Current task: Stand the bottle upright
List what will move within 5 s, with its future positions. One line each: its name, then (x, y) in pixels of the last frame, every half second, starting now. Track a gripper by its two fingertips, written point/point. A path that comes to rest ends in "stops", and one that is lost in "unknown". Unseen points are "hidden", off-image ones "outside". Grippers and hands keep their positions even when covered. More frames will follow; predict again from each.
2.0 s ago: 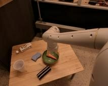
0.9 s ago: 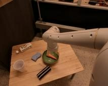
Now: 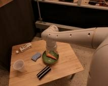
robot's right gripper: (47, 53)/(57, 53) (47, 53)/(57, 53) (46, 52)/(57, 52) (36, 43)/(46, 44) (34, 41)/(44, 43) (34, 41)/(44, 44) (34, 41)/(43, 44) (34, 42)/(43, 46) (34, 42)/(43, 46) (34, 42)/(43, 46) (32, 42)/(42, 45)

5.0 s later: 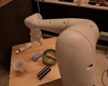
robot's right gripper: (32, 42)/(42, 45) (33, 43)/(43, 42) (33, 44)/(43, 40) (35, 45)/(43, 39) (38, 47)/(43, 38) (36, 46)/(39, 36) (35, 45)/(36, 35) (37, 46)/(33, 36) (39, 46)/(31, 38) (38, 46)/(30, 38) (33, 49)/(22, 42)

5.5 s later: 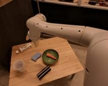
robot's right gripper: (35, 47)/(26, 40) (38, 44)/(30, 38) (34, 42)/(27, 37) (32, 42)/(25, 37) (29, 44)/(22, 39) (27, 46)/(19, 42) (26, 48)/(18, 43) (26, 49)/(19, 45) (27, 49)/(20, 44) (26, 48)/(20, 43) (26, 49)/(19, 45)

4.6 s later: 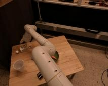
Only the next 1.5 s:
robot's right gripper: (26, 48)/(20, 43) (26, 50)/(19, 45) (26, 51)/(19, 47) (26, 51)/(19, 47)

